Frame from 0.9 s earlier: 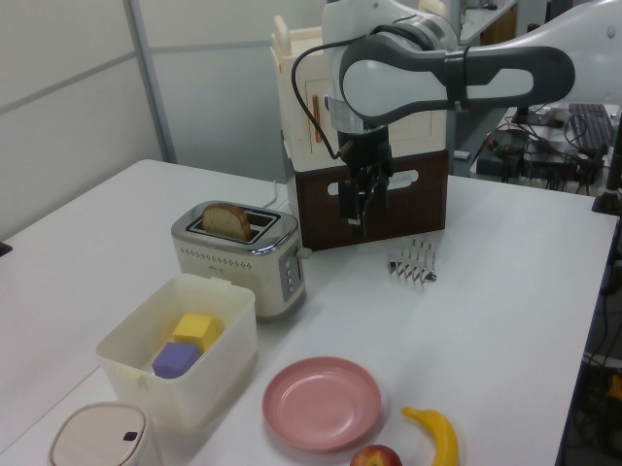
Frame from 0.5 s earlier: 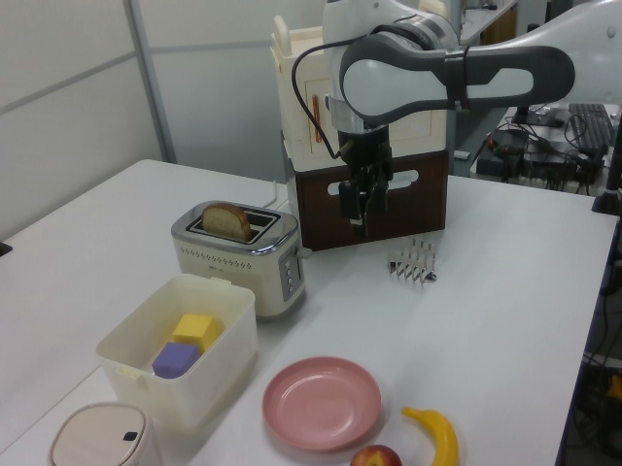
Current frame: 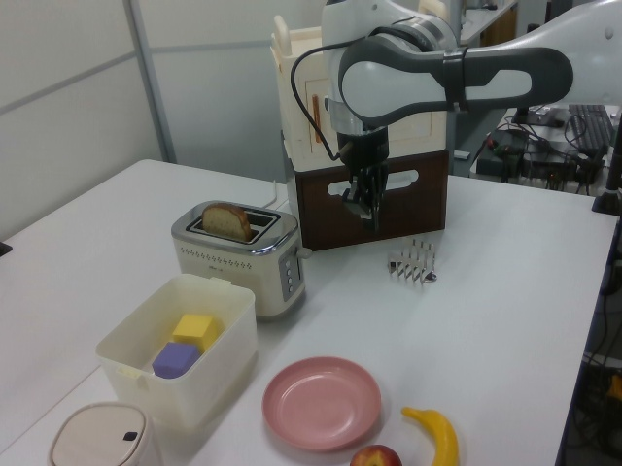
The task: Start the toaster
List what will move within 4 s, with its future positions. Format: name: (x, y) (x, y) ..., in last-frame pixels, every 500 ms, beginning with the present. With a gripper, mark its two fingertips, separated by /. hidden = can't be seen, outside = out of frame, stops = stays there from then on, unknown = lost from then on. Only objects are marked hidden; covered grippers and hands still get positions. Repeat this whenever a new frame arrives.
slice of bread: (226, 224) (226, 224) (226, 224) (226, 226) (230, 246) (229, 246) (226, 227) stops
toaster lever: (305, 252) (305, 252) (305, 252) (305, 254) (307, 280) (306, 279) (304, 257) stops
gripper: (372, 226)/(370, 229) (350, 229)/(350, 229) (334, 229)/(334, 229) (313, 252)/(313, 252) (308, 274)/(308, 275) (308, 274)/(307, 274) (309, 255)/(309, 256) (306, 249)/(305, 249) (319, 239)/(318, 240)

